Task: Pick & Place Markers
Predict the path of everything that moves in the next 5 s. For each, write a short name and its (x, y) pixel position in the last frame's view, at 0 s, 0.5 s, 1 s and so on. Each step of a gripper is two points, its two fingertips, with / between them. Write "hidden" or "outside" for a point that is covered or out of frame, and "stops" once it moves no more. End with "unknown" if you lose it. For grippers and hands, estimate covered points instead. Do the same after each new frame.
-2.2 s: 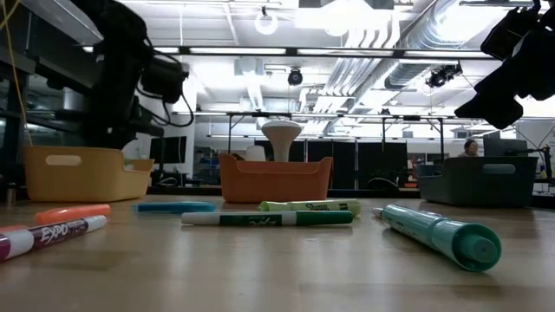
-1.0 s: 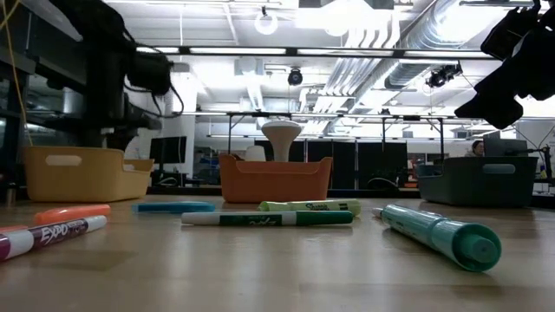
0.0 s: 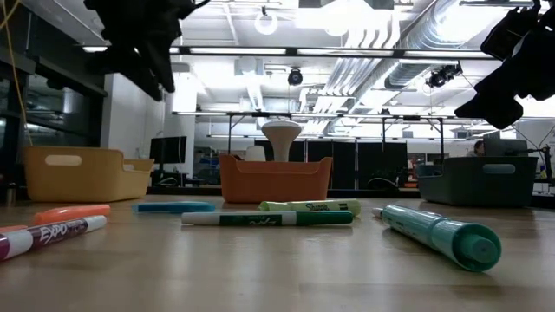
purple Expo marker: (39, 237) (39, 237) (40, 237) (39, 237) (38, 237) (38, 237) (38, 237) (40, 238) (43, 237) (45, 237) (71, 222)
robot's left gripper: (163, 86)/(174, 78) (108, 121)/(129, 114) (114, 115)/(137, 106) (100, 129)/(131, 121) (69, 151)/(104, 147) (59, 165)/(94, 163) (63, 165)/(99, 163) (42, 213)/(87, 211) (49, 239)/(70, 239) (73, 240)/(78, 240) (122, 201)/(125, 201)

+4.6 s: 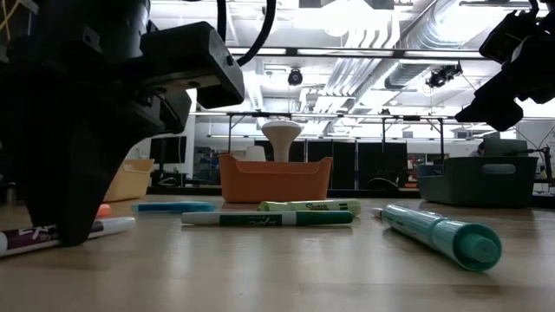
purple Expo marker: (45, 237) (78, 218) (60, 218) (42, 218) (39, 218) (39, 218) (39, 218) (39, 218) (40, 218) (40, 218) (45, 219)
robot's left gripper: (81, 235)/(85, 235) (134, 186)/(136, 186) (208, 83)/(209, 83) (216, 81)/(216, 81) (175, 90)/(178, 90) (123, 127)/(157, 125) outside/(21, 152) outside outside outside outside

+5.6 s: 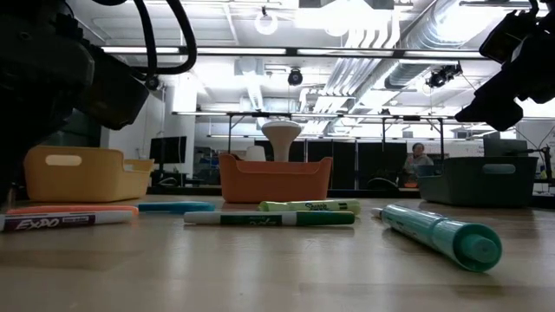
purple Expo marker: (50, 221) (61, 202) (72, 183) (106, 165) (175, 147) (244, 129) (256, 142) (259, 141) (270, 161) hidden hidden
robot's left gripper: outside outside (21, 196)/(22, 196) (101, 116)/(102, 114) (227, 97)/(229, 95) (258, 116)/(260, 115) (251, 139)/(252, 139) (255, 135)/(256, 135) (256, 155)/(256, 155) (257, 160)/(257, 161) (253, 145)/(254, 146)

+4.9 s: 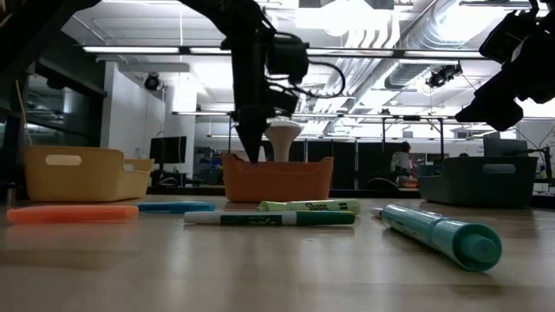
robot's left gripper: (255, 151)/(256, 152) (239, 124)/(244, 123) (174, 115)/(178, 110) (105, 134)/(106, 129) (98, 137)/(100, 125) outside outside outside outside outside outside
robot's right gripper: (476, 98)/(457, 118) (476, 98)/(457, 118) (476, 98)/(457, 118) (476, 102)/(458, 121) (476, 102)/(457, 121) (478, 104)/(455, 118) (475, 58)/(452, 88) (470, 8)/(444, 48) outside/(466, 34) stops

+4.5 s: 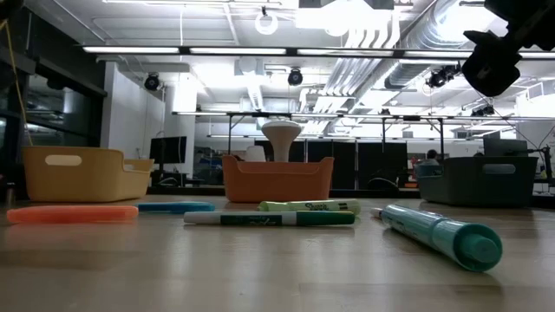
red-orange highlighter: hidden hidden hidden (91, 92) (305, 38) (374, 11) (384, 9) stops
robot's left gripper: outside outside outside (103, 82)/(107, 81) (317, 26)/(321, 24) outside outside outside outside outside outside
robot's right gripper: outside/(469, 32) outside/(470, 36) outside/(469, 36) outside/(460, 37) outside/(430, 24) outside/(397, 14) outside/(379, 6) outside outside outside outside

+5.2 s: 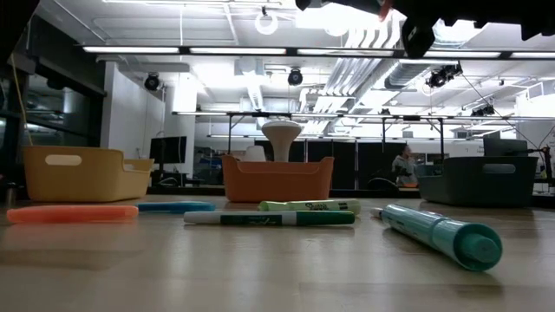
red-orange highlighter: (387, 7) (381, 48) (405, 92) (431, 133) hidden hidden hidden hidden hidden hidden hidden
robot's left gripper: outside (315, 17)/(332, 11) (263, 42)/(276, 45) (235, 82)/(244, 83) (180, 89)/(187, 84) (169, 94)/(174, 89) (168, 95)/(171, 89) (157, 100)/(162, 92) (158, 99)/(165, 88) (164, 93)/(172, 79) (164, 93)/(173, 79)
robot's right gripper: outside (370, 32)/(369, 36) (394, 90)/(396, 91) (426, 126)/(429, 127) (443, 165)/(447, 165) (457, 167)/(464, 167) (452, 164)/(463, 165) (428, 123)/(434, 128) (404, 46)/(395, 55) (444, 46)/(419, 49) (465, 145)/(419, 132)

